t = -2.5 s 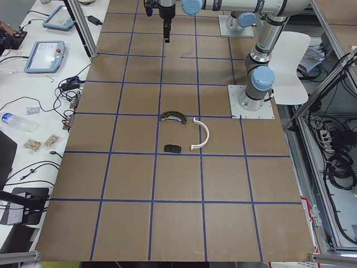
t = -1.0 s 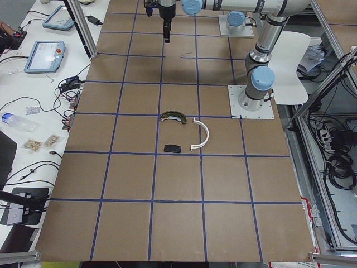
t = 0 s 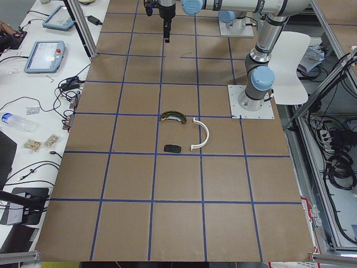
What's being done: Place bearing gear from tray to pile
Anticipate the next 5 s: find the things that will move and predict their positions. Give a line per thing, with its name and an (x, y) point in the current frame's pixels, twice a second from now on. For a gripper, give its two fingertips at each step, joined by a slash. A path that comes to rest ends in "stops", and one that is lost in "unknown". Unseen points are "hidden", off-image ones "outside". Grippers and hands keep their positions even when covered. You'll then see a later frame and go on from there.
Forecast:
small black bearing gear: hidden hidden hidden hidden hidden hidden hidden hidden (176, 40) (177, 51) (178, 61)
robot's right gripper: outside outside outside outside outside outside outside (171, 19)/(171, 18) (179, 45)/(179, 44) (183, 59)/(183, 58) (177, 56)/(178, 51)

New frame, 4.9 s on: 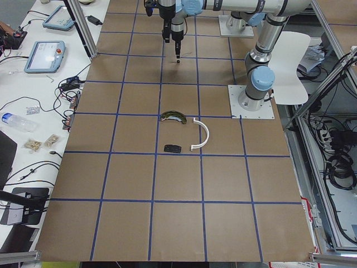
small black bearing gear: (178, 61) (177, 61) (177, 61) (177, 61) (177, 61) (177, 61) (176, 61) (176, 61) (173, 64) (166, 77) (163, 90)
robot's left gripper: (168, 43)/(169, 31) (170, 46)/(171, 34) (174, 50)/(175, 40) (176, 60)/(176, 51) (177, 65)/(177, 56) (178, 66)/(178, 58) (178, 66)/(178, 60) (178, 64)/(178, 63) (175, 63)/(175, 62) (166, 76)/(166, 74) (163, 93)/(163, 91)
robot's right gripper: (178, 58)/(179, 53) (171, 36)/(170, 29) (170, 11)/(165, 6) outside outside outside outside outside outside outside (167, 10)/(166, 10)

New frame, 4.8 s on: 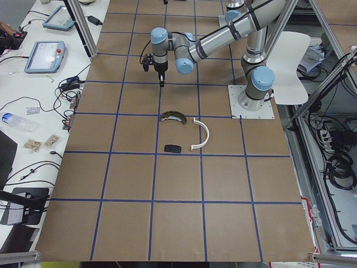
small black bearing gear: (162, 85) (164, 99) (166, 113) (167, 123) (163, 123) stops
small black bearing gear: (166, 3) (171, 23) (177, 44) (181, 60) hidden hidden (179, 64) stops
robot's left gripper: (163, 86)/(163, 85) (165, 108)/(165, 106) (168, 124)/(169, 122) (170, 126)/(171, 119) (169, 126)/(169, 112) (164, 102)/(164, 90) (169, 76)/(167, 66) (179, 67)/(177, 58) (181, 69)/(179, 61) (180, 68)/(179, 62) (179, 66)/(179, 65)
robot's right gripper: (168, 4)/(166, 3) (171, 25)/(170, 24) (179, 51)/(179, 49) (182, 65)/(182, 63) (175, 55)/(176, 49) (171, 24)/(172, 18) (171, 1)/outside outside stops

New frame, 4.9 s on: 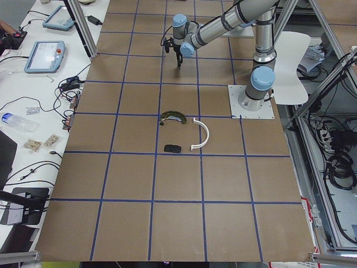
small black bearing gear: (179, 64) (171, 66) (164, 90) (162, 112) (164, 123) stops
robot's left gripper: (180, 66)/(179, 65) (171, 69)/(170, 68) (163, 91)/(163, 89) (164, 118)/(164, 117) (166, 125)/(166, 123) (166, 129)/(167, 118) (164, 115)/(166, 102) (165, 69)/(165, 57) (172, 45)/(172, 35) stops

